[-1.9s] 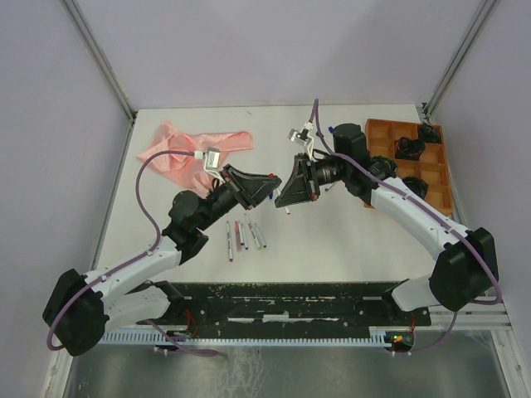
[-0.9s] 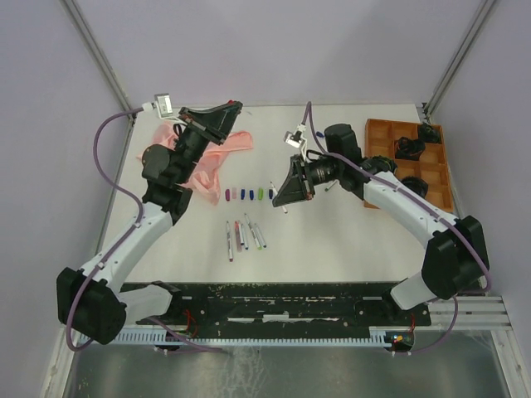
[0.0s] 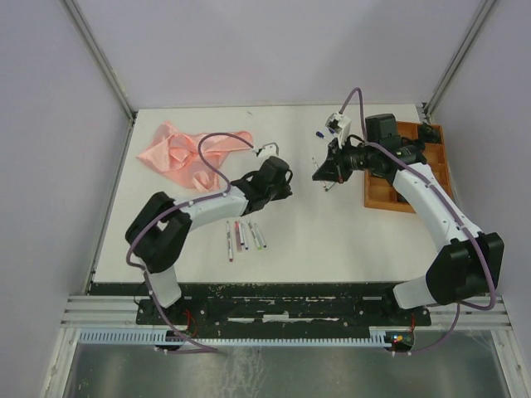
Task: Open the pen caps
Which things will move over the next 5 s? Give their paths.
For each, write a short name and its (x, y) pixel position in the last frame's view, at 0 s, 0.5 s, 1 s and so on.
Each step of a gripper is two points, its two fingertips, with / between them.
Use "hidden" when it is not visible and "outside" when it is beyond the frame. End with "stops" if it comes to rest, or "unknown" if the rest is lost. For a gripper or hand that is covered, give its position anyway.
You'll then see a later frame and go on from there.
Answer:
white pen with red end: (319, 172) (321, 168) (322, 168) (322, 167) (322, 167) (325, 167) (307, 195) (290, 224) (284, 232) (279, 232) (278, 232)
robot's left gripper: (286, 187)/(286, 187) (283, 188)/(283, 188) (280, 192)/(280, 192) (278, 193)/(282, 193) (277, 192)/(283, 192) (267, 191)/(276, 191) (224, 203)/(244, 203) (205, 214)/(226, 212) (199, 218)/(219, 214) stops
robot's right gripper: (314, 175)/(314, 175) (317, 173)/(317, 173) (318, 172)/(318, 172) (317, 171)/(317, 171) (317, 170)/(317, 170) (319, 172)/(319, 172) (307, 185)/(307, 185) (289, 228)/(289, 228) (284, 236)/(284, 236) (279, 233)/(284, 232) (275, 233)/(284, 232)

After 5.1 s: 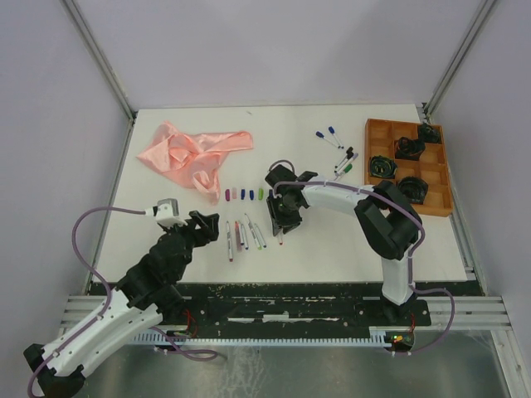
white marker with dark green end: (337, 179) (337, 179) (337, 179) (337, 179) (339, 181) (344, 186) (348, 187) (350, 186) (349, 189) (335, 186) (329, 186)
dark green pen cap: (348, 168) hidden hidden hidden hidden hidden hidden hidden hidden hidden (319, 163)
robot's left gripper: (197, 218)/(216, 214) (204, 220)/(224, 216) (211, 223)/(230, 220) (212, 223)/(230, 220) (212, 224)/(231, 220) (211, 224)/(229, 221) (211, 224)/(229, 221) (211, 224)/(229, 221) (220, 223)/(236, 222) (248, 210)/(262, 214) (280, 170)/(293, 169)
robot's right gripper: (275, 233)/(284, 231) (287, 203)/(296, 199) (330, 172)/(345, 171) (332, 178)/(344, 179) (334, 182)/(342, 182) (342, 190)/(346, 190) (348, 197)/(353, 197) (350, 193)/(353, 193) (352, 199)/(352, 199) (336, 183)/(336, 183) (330, 192)/(330, 192)

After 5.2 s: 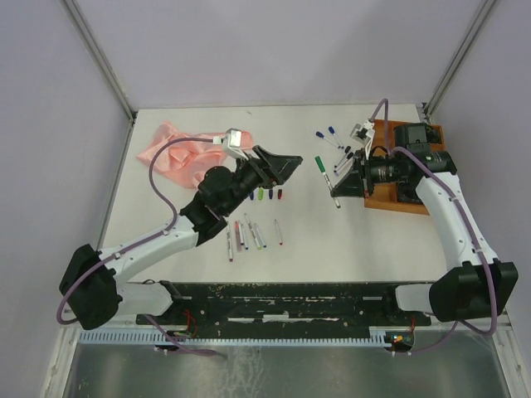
white marker with dark green end: (330, 187) (330, 186) (326, 189) (322, 207) (316, 208) (309, 209) (306, 210) (306, 210) (307, 208) (308, 205) (320, 200)
robot's left gripper: (288, 161)/(301, 159) (305, 167)/(323, 162) (318, 163)/(319, 163) (317, 178)/(318, 178) (294, 179)/(295, 180) (299, 186)/(300, 187) (301, 185)/(302, 186) (300, 181)/(305, 187) (304, 183)/(305, 184) (279, 142)/(280, 142) (260, 131)/(261, 131)
robot's right gripper: (332, 191)/(332, 191) (332, 190)/(332, 190) (327, 194)/(327, 194) (321, 200)/(325, 192) (319, 225)/(315, 202) (306, 220)/(303, 204) (300, 215)/(299, 213) (301, 215)/(301, 215) (301, 212)/(301, 212) (302, 211)/(302, 211) (320, 201)/(320, 201)

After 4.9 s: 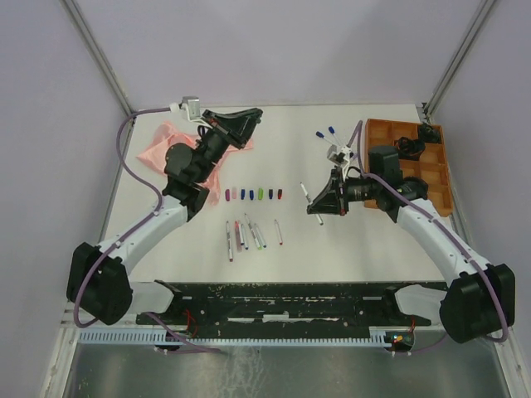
white marker with dark green end: (311, 203) (333, 195) (339, 193) (344, 191) (341, 192) (332, 198) (311, 216) (297, 228) stops
robot's left gripper: (258, 109)/(260, 109) (277, 189)/(279, 189) (294, 190)/(296, 190) (290, 194)/(294, 194) (288, 193)/(294, 194) (276, 181)/(283, 181) (230, 204)/(245, 203) (216, 205)/(233, 204) stops
robot's right gripper: (308, 208)/(308, 208) (331, 198)/(331, 198) (340, 194)/(340, 194) (340, 194)/(340, 194) (339, 194)/(339, 194) (327, 200)/(327, 200) (297, 229)/(297, 229) (296, 230)/(298, 230) (293, 229)/(299, 229) (297, 223)/(306, 221) (329, 180)/(345, 177)

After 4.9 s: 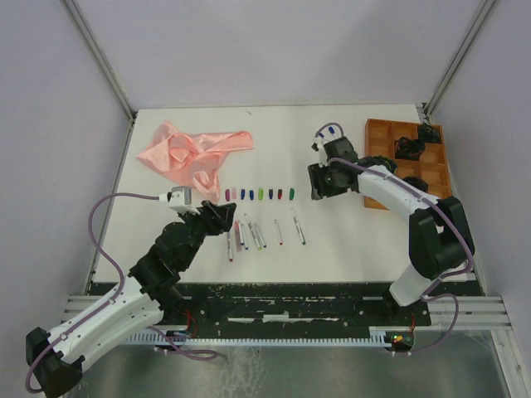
plain white marker: hidden (345, 166) (345, 166) (345, 166) (345, 166) (347, 167) (349, 169) (352, 170) (355, 174) (356, 182) (356, 188)
robot's right gripper: (314, 197)/(328, 193) (341, 166)/(355, 165) (344, 163)/(353, 163) (346, 165)/(353, 166) (344, 165)/(352, 167) (346, 167)/(352, 168) (350, 170)/(355, 170) (349, 170)/(358, 171) (354, 173)/(357, 173) (357, 189)/(359, 189) (355, 193)/(359, 192)

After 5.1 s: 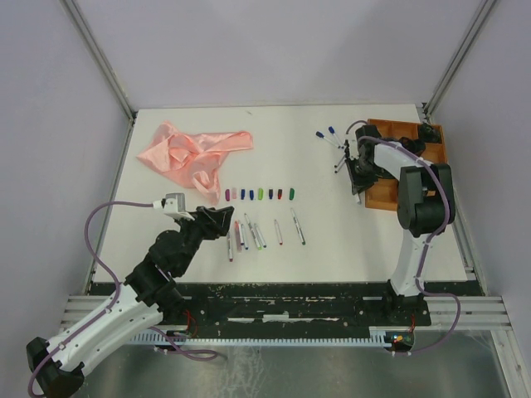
plain white marker: (356, 188) (345, 192) (330, 190) (323, 187) (317, 193) (314, 200) (313, 201) (313, 200) (313, 200) (311, 201) (306, 196)
light blue pen cap: hidden (334, 178) (321, 173) (315, 167) (309, 174) (304, 182) (304, 183) (303, 183) (303, 183) (302, 184) hidden
robot's left gripper: (215, 208)/(231, 207) (229, 210)/(243, 211) (259, 207)/(269, 212) (293, 178)/(300, 181) (308, 171)/(312, 172) (311, 174)/(313, 174) (312, 176)/(313, 176) (312, 177)/(313, 177) (312, 178)/(312, 178) (311, 177)/(311, 177) (268, 102)/(269, 102)
robot's right gripper: (355, 193)/(359, 192) (352, 197)/(352, 197) (329, 191)/(329, 191) (323, 188)/(323, 188) (315, 195)/(315, 195) (313, 202)/(313, 202) (313, 203)/(313, 203) (313, 202)/(313, 202) (312, 202)/(312, 199) (304, 204)/(304, 204) (299, 202)/(299, 202)

